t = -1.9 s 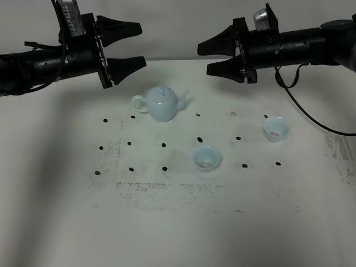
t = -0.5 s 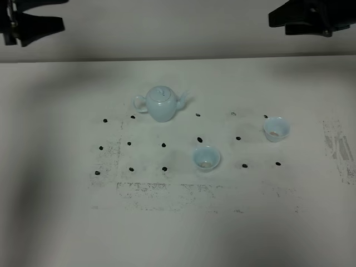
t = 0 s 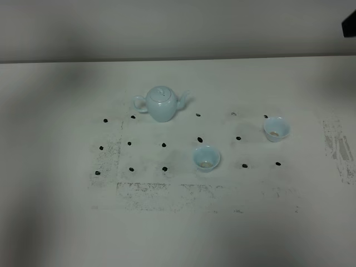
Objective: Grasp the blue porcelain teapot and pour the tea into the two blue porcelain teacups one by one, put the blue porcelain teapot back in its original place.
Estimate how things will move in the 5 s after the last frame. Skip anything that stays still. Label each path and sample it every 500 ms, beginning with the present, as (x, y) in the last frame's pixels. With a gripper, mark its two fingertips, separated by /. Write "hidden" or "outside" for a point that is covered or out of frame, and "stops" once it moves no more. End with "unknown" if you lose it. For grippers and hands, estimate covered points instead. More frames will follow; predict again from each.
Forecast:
left gripper: outside outside outside outside outside outside outside outside (78, 66)/(85, 82) (109, 53)/(110, 66) (125, 66)/(127, 80)

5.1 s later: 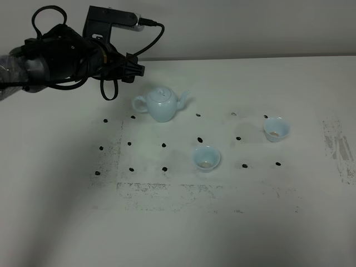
left gripper: (127, 68)/(130, 82) (128, 82)/(130, 97) (131, 86)/(132, 100) (134, 89)/(135, 102) (137, 83)/(138, 97) (138, 77)/(139, 90) (137, 80)/(138, 92) (135, 84)/(136, 96) (133, 90)/(135, 102) (133, 97)/(135, 109) (130, 101)/(133, 114)

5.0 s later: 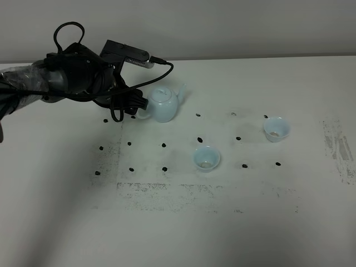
left gripper: (130, 102)/(132, 114) (131, 108)/(134, 121) (131, 110)/(135, 123) (133, 110)/(137, 124) (132, 110)/(138, 125) (133, 107)/(140, 122) (137, 99)/(144, 114) (137, 106)/(147, 120) (141, 107)/(153, 121) stops

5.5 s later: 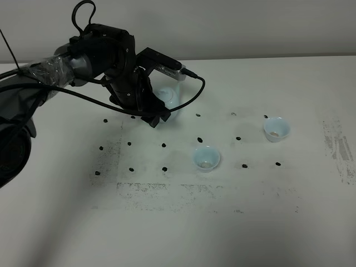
blue porcelain teapot: (164, 104) (164, 104) (164, 104) (163, 104) (164, 102) (167, 99) (168, 94) (172, 91) (183, 94) (193, 97) (205, 94)
left gripper: (141, 110)/(154, 123) (143, 109)/(156, 122) (142, 110)/(154, 121) (145, 112)/(150, 118) (148, 112)/(151, 115) (150, 108)/(153, 111) (151, 103)/(154, 106) (154, 98)/(157, 101) (163, 98)/(165, 102) (173, 96)/(174, 100) (184, 91)/(186, 95)

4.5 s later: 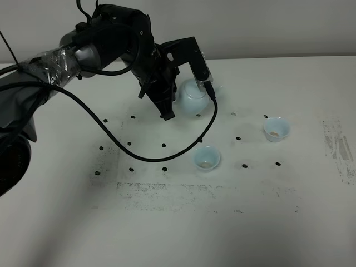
blue porcelain teapot: (193, 97) (205, 94) (223, 89) (234, 91) (239, 97) (244, 99) (244, 98) (246, 101) stops
left gripper: (173, 96)/(175, 100) (185, 91)/(186, 94) (202, 86)/(204, 90) (213, 88)/(215, 91) (219, 92)/(220, 95) (224, 92)/(224, 95) (224, 90)/(225, 94) (228, 91)/(227, 95) (228, 90)/(227, 93) (229, 89)/(228, 92) (230, 88)/(229, 91)

